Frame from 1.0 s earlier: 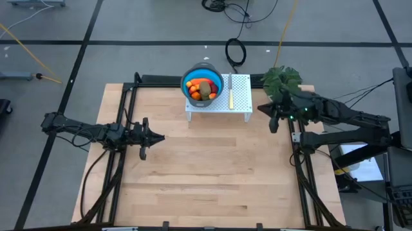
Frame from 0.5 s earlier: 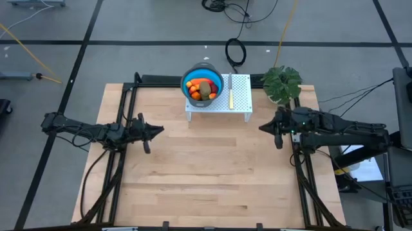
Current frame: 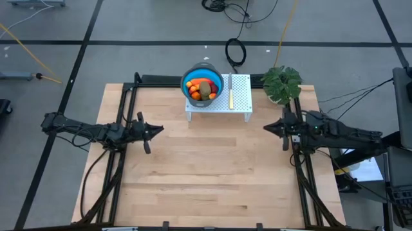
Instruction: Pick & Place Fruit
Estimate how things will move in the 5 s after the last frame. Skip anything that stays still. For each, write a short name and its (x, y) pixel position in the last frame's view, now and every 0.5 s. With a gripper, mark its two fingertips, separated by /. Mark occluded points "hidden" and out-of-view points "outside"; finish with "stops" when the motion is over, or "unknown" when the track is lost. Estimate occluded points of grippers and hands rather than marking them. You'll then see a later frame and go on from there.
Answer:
robot's left gripper: (164, 128)/(164, 129) (164, 128)/(164, 129) (163, 135)/(163, 136) (162, 127)/(162, 128) (160, 120)/(160, 121) (162, 123)/(162, 124) (163, 125)/(163, 126) (162, 131)/(162, 132) stops

